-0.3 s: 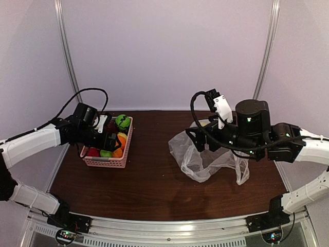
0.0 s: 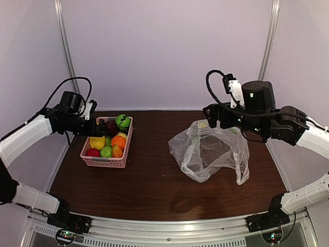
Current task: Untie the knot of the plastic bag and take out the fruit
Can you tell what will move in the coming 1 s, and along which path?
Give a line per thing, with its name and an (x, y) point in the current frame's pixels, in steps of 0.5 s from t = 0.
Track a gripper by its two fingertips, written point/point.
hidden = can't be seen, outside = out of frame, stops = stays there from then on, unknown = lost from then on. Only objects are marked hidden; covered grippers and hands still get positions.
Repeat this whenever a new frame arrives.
robot's left gripper: (92, 131)/(108, 131) (74, 132)/(90, 130) (61, 127)/(79, 127)
robot's right gripper: (204, 110)/(227, 106) (243, 116)/(262, 119) (258, 118)/(277, 121)

